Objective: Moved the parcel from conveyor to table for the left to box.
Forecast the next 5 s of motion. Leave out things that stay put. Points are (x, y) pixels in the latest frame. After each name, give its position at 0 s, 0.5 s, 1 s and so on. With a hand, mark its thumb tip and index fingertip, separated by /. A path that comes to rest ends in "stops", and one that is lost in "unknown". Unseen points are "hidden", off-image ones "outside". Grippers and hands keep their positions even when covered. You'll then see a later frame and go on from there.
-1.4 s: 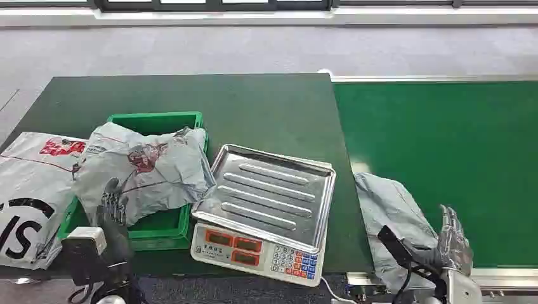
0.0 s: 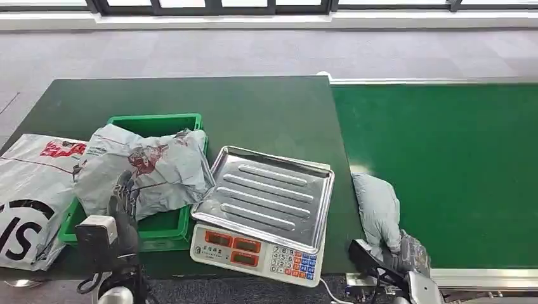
grey plastic parcel: (378, 220) (388, 187) (403, 145) (335, 145) (271, 163) (256, 169) (257, 176) stops
left robot hand: (113, 200)/(128, 171) (105, 208)/(117, 176) (100, 211)/(111, 176) (118, 199)/(130, 167) (127, 191)/(138, 160) (124, 190)/(136, 159) (116, 186)/(129, 154) (117, 194)/(123, 153) (239, 213)/(251, 148) (279, 203)/(281, 147) (287, 218)/(302, 153)
right robot hand: (382, 248)/(400, 233) (393, 223)/(426, 207) (413, 201)/(465, 186) (350, 181)/(382, 161) (291, 182)/(310, 158) (277, 186)/(296, 158) (274, 196)/(305, 140) (282, 207)/(316, 139) (276, 210)/(320, 134) (275, 207)/(318, 131) (277, 213)/(317, 132)

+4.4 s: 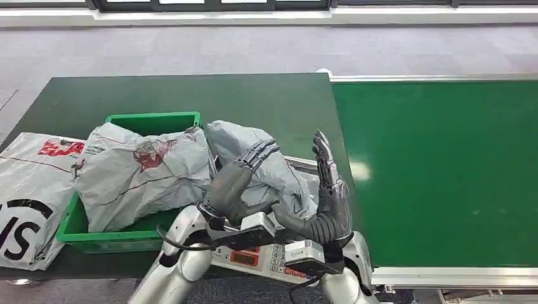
grey plastic parcel: (259, 176) (261, 175) (264, 172) (271, 172) (265, 169) (254, 165) (249, 125) (252, 108) (220, 117) (180, 128) (141, 133)
crumpled white parcel with red print: (140, 174) (140, 174) (140, 174) (140, 174) (140, 174) (140, 174) (138, 172) (137, 171) (135, 171) (132, 173) (127, 180)
left robot hand: (278, 201)/(278, 146) (286, 218)/(299, 151) (298, 218)/(316, 162) (307, 212)/(328, 190) (293, 212)/(304, 202) (277, 189)/(287, 172) (283, 140)/(301, 118) (284, 117)/(303, 94) (243, 123)/(254, 99) (191, 133)/(195, 107) (144, 139)/(141, 111)
right robot hand: (275, 207)/(319, 131) (276, 213)/(316, 132) (282, 212)/(325, 131) (294, 195)/(345, 123) (272, 184)/(321, 112) (269, 183)/(323, 107) (268, 178)/(340, 94) (269, 178)/(339, 97) (266, 191)/(327, 114) (263, 205)/(315, 131) (263, 213)/(310, 139)

